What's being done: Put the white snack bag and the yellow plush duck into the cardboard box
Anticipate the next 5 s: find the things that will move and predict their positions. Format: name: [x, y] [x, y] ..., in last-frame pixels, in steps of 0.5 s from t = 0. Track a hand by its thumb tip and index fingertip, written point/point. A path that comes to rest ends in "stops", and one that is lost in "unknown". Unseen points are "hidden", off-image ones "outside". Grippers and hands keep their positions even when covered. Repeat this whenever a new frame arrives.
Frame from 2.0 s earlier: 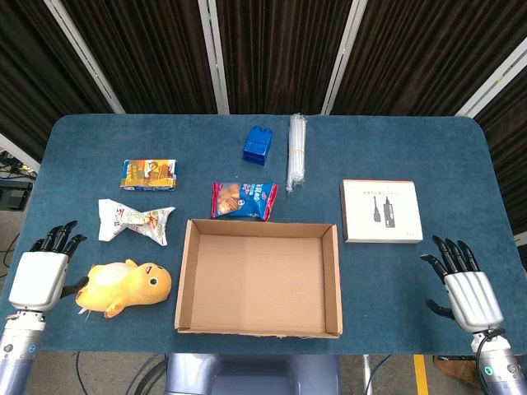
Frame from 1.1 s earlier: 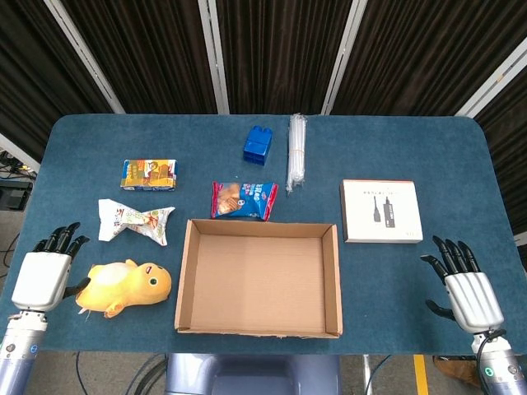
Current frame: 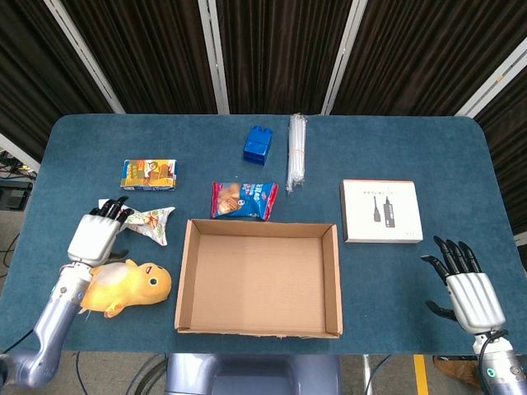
white snack bag: [135, 221] [135, 221] [141, 220] [159, 222] [151, 219] [143, 214] [155, 217] [197, 232] [222, 247] [230, 255] [229, 265]
left robot hand: [128, 251]/[133, 211] [124, 241]/[128, 201] [141, 237]/[146, 197] [159, 239]/[167, 206] [146, 233]/[154, 205] [137, 231]/[144, 201] [149, 235]/[158, 200] [188, 249]/[202, 216] [211, 260]/[227, 228] [224, 263]/[244, 216] [224, 251]/[243, 199]
right robot hand: [427, 302]/[422, 258] [426, 302]/[420, 258] [425, 303]/[418, 259] [424, 304]/[417, 261] [422, 306]/[415, 262] [422, 306]/[415, 262] [427, 303]/[421, 260] [437, 302]/[435, 259] [444, 301]/[443, 258] stops

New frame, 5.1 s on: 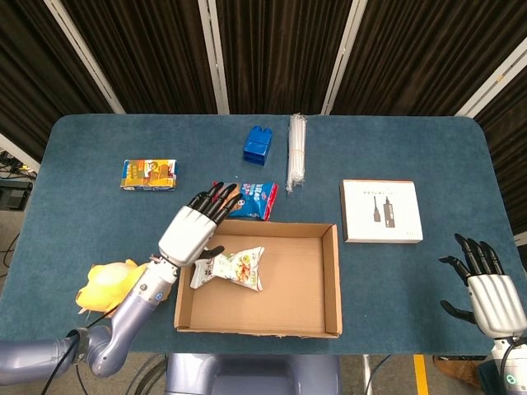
yellow plush duck: [124, 286] [124, 286] [124, 286] [124, 286] [123, 288] [121, 290] [122, 290] [120, 286] [115, 268] [140, 244] [188, 238]
left robot hand: [223, 248]/[242, 195] [190, 237]/[209, 181] [144, 271]/[161, 213] [121, 298]/[136, 240] [117, 307]/[131, 251] [118, 309]/[128, 256] [120, 306]/[128, 265] [119, 302]/[124, 266] [112, 288]/[115, 249] [135, 265]/[139, 226] [179, 259]/[187, 219]

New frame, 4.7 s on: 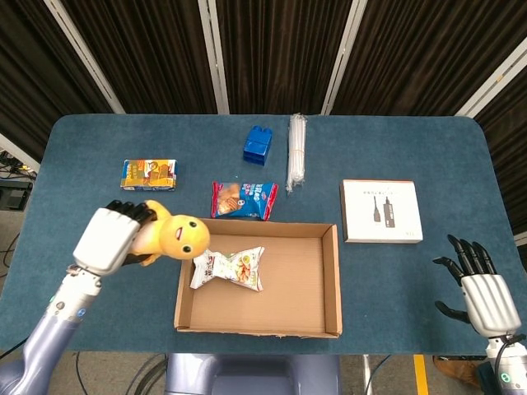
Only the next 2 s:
yellow plush duck: [157, 234] [208, 241] [229, 229] [296, 298] [301, 296]
left robot hand: [151, 256]/[156, 216] [198, 262]/[207, 221] [212, 256]/[229, 210] [206, 257]/[225, 208] [140, 257]/[150, 207]

